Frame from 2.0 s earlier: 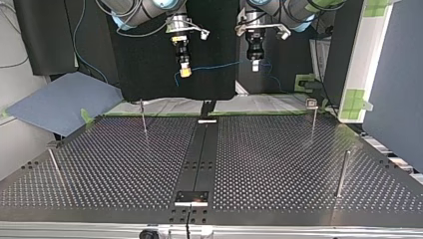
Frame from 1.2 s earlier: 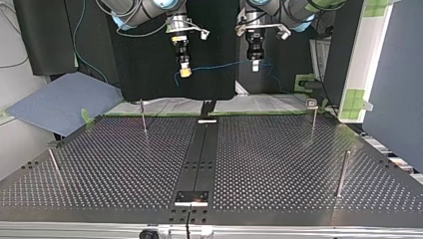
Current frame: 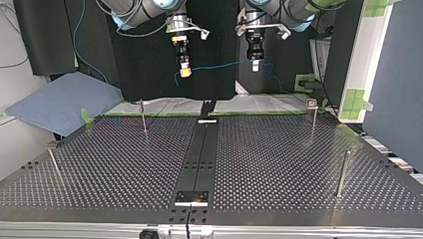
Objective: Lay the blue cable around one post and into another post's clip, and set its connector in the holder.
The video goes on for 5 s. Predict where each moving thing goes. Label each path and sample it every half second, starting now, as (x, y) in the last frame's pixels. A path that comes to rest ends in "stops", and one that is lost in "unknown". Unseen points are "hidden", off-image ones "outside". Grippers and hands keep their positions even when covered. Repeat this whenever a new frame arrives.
robot's right gripper: (186, 72) (186, 72) (186, 72) (186, 72) (186, 72) (186, 72) (186, 72) (186, 72) (196, 68) (197, 65) (197, 65)

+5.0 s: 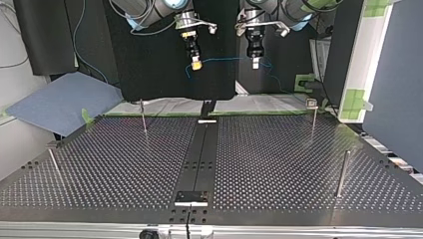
blue cable: (239, 59) (239, 61) (238, 69) (244, 79) (250, 89) (258, 99) (274, 109) (287, 119) (301, 128) (314, 138) (322, 144)
robot's left gripper: (255, 67) (255, 71) (254, 79) (266, 84) (281, 97) (305, 113) (336, 126) (354, 139) (376, 152) (397, 174) (403, 190)
robot's right gripper: (197, 65) (194, 65) (188, 68) (189, 77) (193, 90) (199, 98) (206, 110) (215, 118) (229, 122) (236, 132) (244, 141)

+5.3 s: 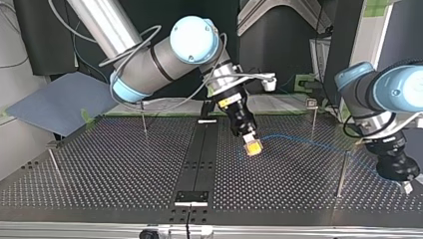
blue cable: (327, 147) (329, 154) (327, 155) (322, 153) (317, 152) (311, 157) (303, 162) (295, 165) (288, 168) (279, 168) (269, 165)
robot's left gripper: (406, 190) (407, 188) (385, 184) (379, 176) (366, 166) (359, 165) (357, 167) (346, 164) (344, 165) (342, 163) (341, 165)
robot's right gripper: (253, 145) (258, 153) (261, 158) (255, 156) (249, 152) (229, 157) (210, 162) (192, 159) (178, 150) (160, 144) (127, 145)

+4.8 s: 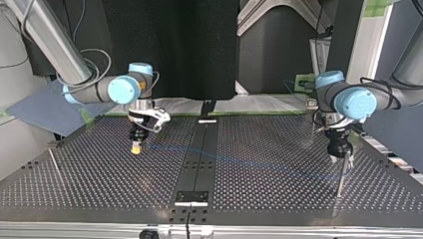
blue cable: (271, 167) (266, 161) (260, 155) (255, 145) (250, 139) (244, 132) (244, 127) (245, 127) (246, 126) (244, 125) (243, 122)
robot's left gripper: (342, 164) (340, 165) (340, 164) (338, 164) (337, 164) (337, 164) (333, 164) (332, 164) (329, 164) (322, 161) (316, 145)
robot's right gripper: (139, 147) (116, 140) (97, 129) (95, 113) (92, 96) (94, 76) (97, 64) (103, 67) (108, 75) (106, 85) (111, 88)

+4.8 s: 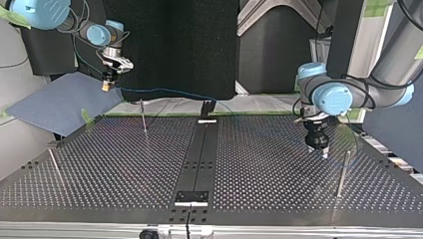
blue cable: (243, 124) (243, 121) (245, 120) (246, 119) (247, 119) (247, 119) (248, 119) (249, 120) (250, 120) (253, 123) (255, 125)
robot's left gripper: (318, 154) (314, 134) (310, 124) (330, 120) (340, 123) (346, 130) (357, 142) (354, 144) (353, 149) (360, 164) (374, 175)
robot's right gripper: (109, 87) (111, 88) (113, 87) (113, 87) (113, 87) (114, 87) (115, 87) (116, 87) (117, 88) stops

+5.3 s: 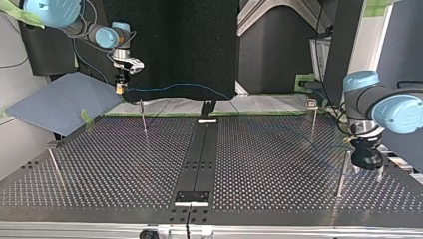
blue cable: (255, 125) (257, 126) (261, 131) (263, 134) (261, 134) (261, 133) (261, 131) (262, 129) stops
robot's left gripper: (368, 175) (366, 175) (370, 187) (370, 187) (354, 179) (346, 174) (336, 162) (321, 148) (315, 139) (307, 132) (303, 125)
robot's right gripper: (122, 90) (124, 90) (126, 90) (127, 91) (127, 91) (127, 91) (128, 90) (129, 91) stops

